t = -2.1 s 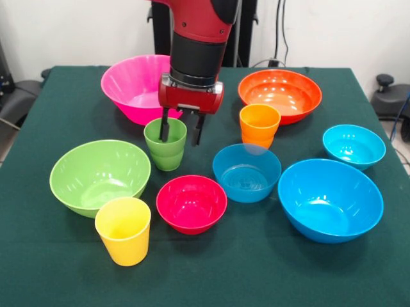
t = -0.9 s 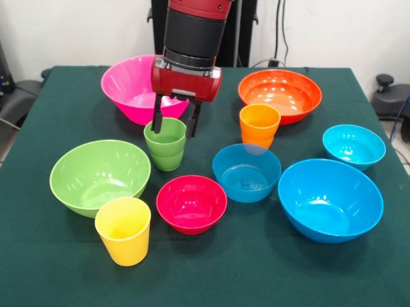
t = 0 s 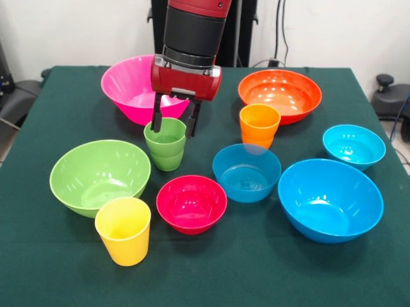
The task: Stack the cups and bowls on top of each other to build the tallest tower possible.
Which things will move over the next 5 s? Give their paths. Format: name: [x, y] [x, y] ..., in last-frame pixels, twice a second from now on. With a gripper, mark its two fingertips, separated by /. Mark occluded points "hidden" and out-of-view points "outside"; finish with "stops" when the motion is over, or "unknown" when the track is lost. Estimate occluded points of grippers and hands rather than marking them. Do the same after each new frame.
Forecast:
gripper: [189, 136]/[164, 132] [190, 136]/[165, 132] [190, 135]/[165, 132] [191, 134]/[167, 130] [192, 134]/[167, 130] [192, 133]/[168, 129] [189, 131]/[165, 127] [187, 130]/[163, 126] [191, 129]/[167, 126] [201, 127]/[178, 123] [216, 141]/[194, 136]

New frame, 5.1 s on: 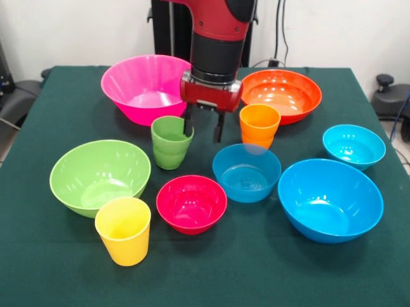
green cup: [172, 142] [183, 139] [186, 138] [178, 135] [172, 127] [170, 122] [174, 146] stops
gripper: [216, 141]/[194, 136] [218, 147]/[197, 142] [215, 146]/[194, 140] [208, 138]/[186, 133] [203, 129]/[180, 123] [200, 124]/[177, 118] [199, 111]/[176, 105] [197, 103]/[174, 96] [197, 100]/[174, 93] stops

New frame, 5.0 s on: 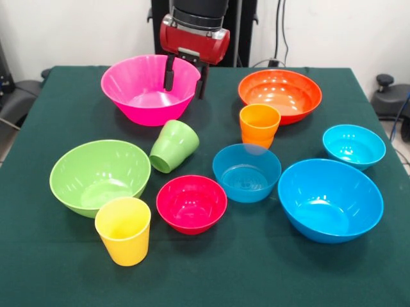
gripper: [197, 98]/[175, 91] [196, 78]/[174, 72] [197, 31]/[176, 25] [196, 13]/[175, 7] [185, 40]/[163, 33] [193, 85]/[172, 79] [226, 110]/[203, 105] [248, 124]/[223, 118] [254, 120]/[229, 113] [255, 118]/[229, 109] [220, 127]/[196, 117]

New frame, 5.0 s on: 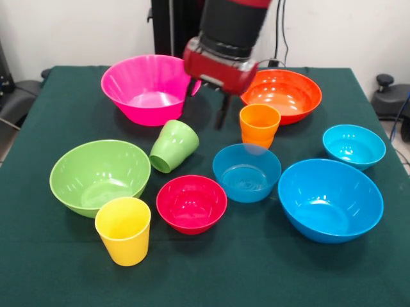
gripper: [220, 126]/[197, 117] [185, 141]/[164, 131] [192, 146]/[171, 136] [200, 149]/[179, 140] [194, 148]/[172, 139] [193, 150]/[172, 141] [171, 143]/[149, 133] [91, 127]/[72, 115] [87, 123]/[67, 112] [107, 128]/[86, 118] [116, 134]/[95, 125]

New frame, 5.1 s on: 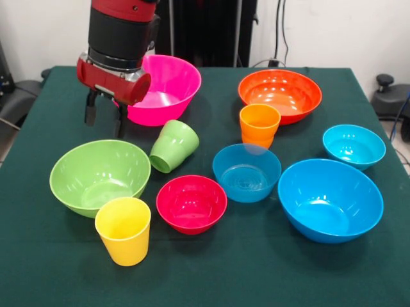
green bowl: [100, 177] [100, 177] [100, 177] [102, 176] [99, 177] [99, 177] [99, 177] [99, 177] [99, 177] [99, 177] [108, 174]
gripper: [118, 138]/[97, 128] [128, 152]/[107, 143] [140, 170]/[118, 162] [154, 180]/[132, 172] [155, 180]/[132, 172] [153, 175]/[130, 167] [153, 151]/[128, 143] [149, 146]/[123, 137] [143, 152]/[119, 144] [143, 172]/[120, 165] [152, 176]/[131, 170]

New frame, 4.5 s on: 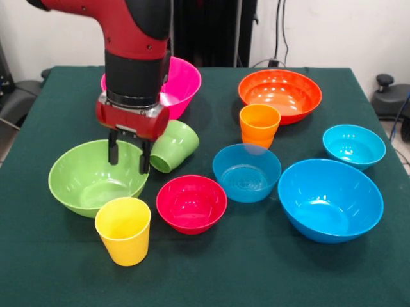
green bowl: [99, 177] [108, 174] [104, 175] stops
gripper: [143, 172]/[120, 165] [152, 176]/[131, 170] [151, 175]/[129, 169] [150, 172]/[127, 165] [156, 164]/[132, 158] [198, 154]/[172, 149] [207, 152]/[182, 146] [188, 146]/[164, 140] [194, 146]/[169, 140] [175, 138]/[151, 131] [117, 117]/[95, 108]

